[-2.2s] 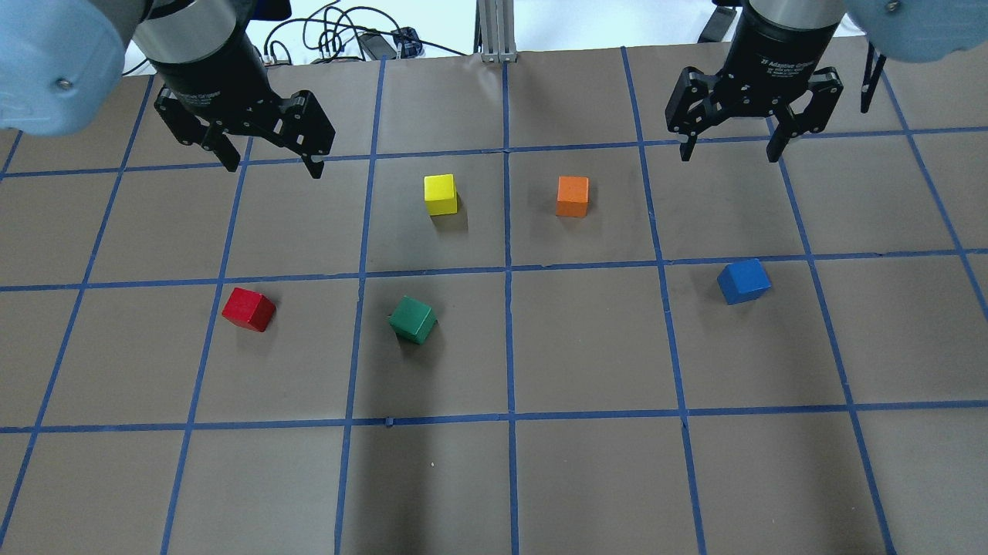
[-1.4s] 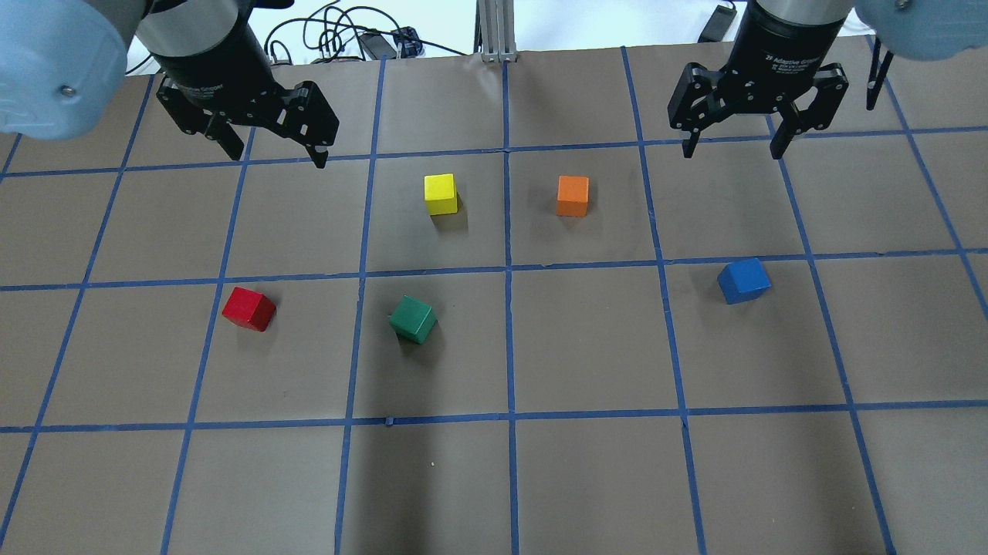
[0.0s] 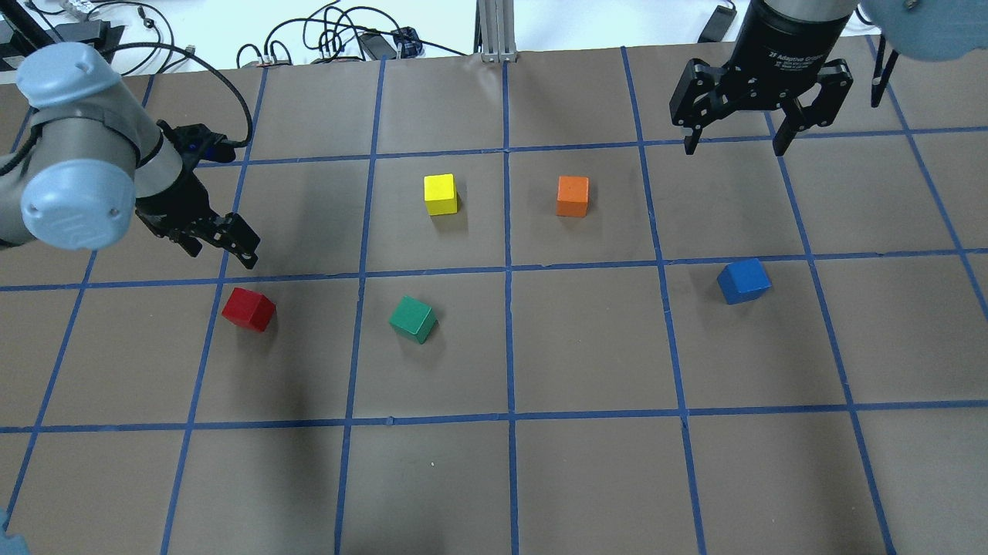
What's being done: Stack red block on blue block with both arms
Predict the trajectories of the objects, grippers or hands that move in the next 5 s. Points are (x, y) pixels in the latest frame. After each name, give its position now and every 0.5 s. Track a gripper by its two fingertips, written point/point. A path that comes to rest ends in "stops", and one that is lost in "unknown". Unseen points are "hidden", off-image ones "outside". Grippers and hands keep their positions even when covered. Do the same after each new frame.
red block: (249, 310) (249, 310) (249, 310) (253, 299) (287, 255) (390, 226) (473, 246) (495, 257) stops
robot's left gripper: (202, 252)/(253, 262) (224, 278)/(272, 290) (232, 298)/(279, 309) (237, 300)/(269, 306) (275, 244)/(305, 246) (393, 224)/(426, 224) (466, 244)/(498, 244) (484, 254)/(515, 254) (473, 230)/(527, 231) (394, 157)/(455, 161) (265, 145)/(338, 155)
robot's right gripper: (691, 148)/(773, 150) (691, 146)/(773, 147) (691, 146)/(773, 147) (691, 146)/(773, 147) (691, 145)/(773, 147) (702, 144)/(784, 146) (721, 142)/(803, 147) (717, 142)/(798, 148) (709, 167)/(788, 173) (698, 168)/(775, 173) (616, 170)/(684, 166)

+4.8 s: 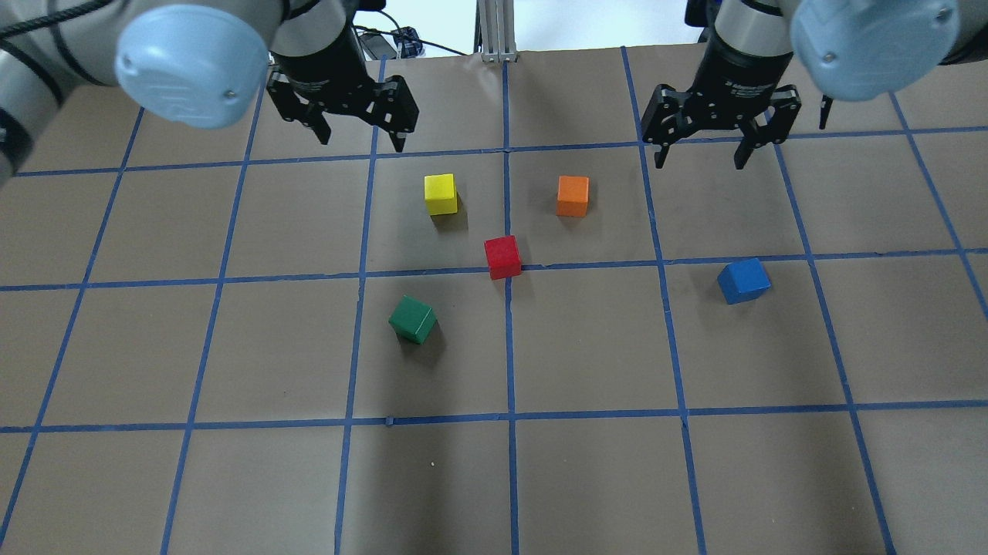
red block: (503, 257) (503, 257) (503, 257) (503, 257) (503, 257) (503, 257) (503, 257) (505, 246) (548, 208) (684, 186) (772, 211)
robot's left gripper: (334, 140)/(401, 146) (227, 152)/(306, 159) (230, 153)/(309, 157) (234, 160)/(312, 163) stops
robot's right gripper: (662, 163)/(736, 164) (575, 184)/(639, 177) (517, 207)/(576, 200) (494, 224)/(550, 216) (483, 238)/(536, 230) (479, 258)/(531, 251) (484, 266)/(529, 260) (491, 257)/(522, 253) (537, 209)/(571, 208) (676, 190)/(714, 190) (759, 220)/(795, 217)

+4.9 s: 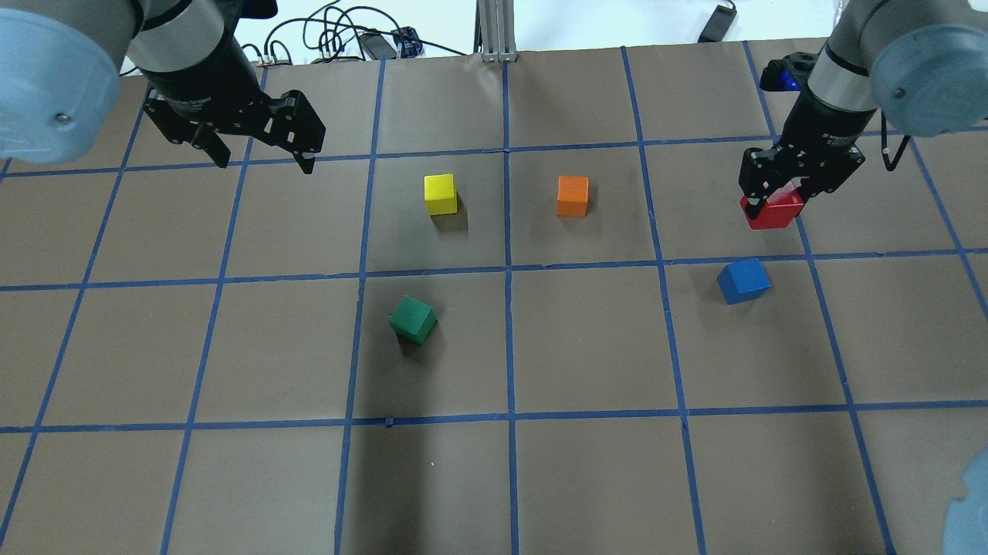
red block: (772, 207) (771, 227) (769, 248) (768, 259) (765, 261) stops
robot's right gripper: (752, 213)/(789, 211) (763, 240)/(797, 233) (755, 261)/(788, 253) (751, 266)/(783, 259) (748, 269)/(780, 262) (745, 276)/(778, 269) (743, 277)/(781, 269) (739, 270)/(794, 259) (756, 230)/(816, 218) (745, 177)/(816, 168) (718, 172)/(794, 167)

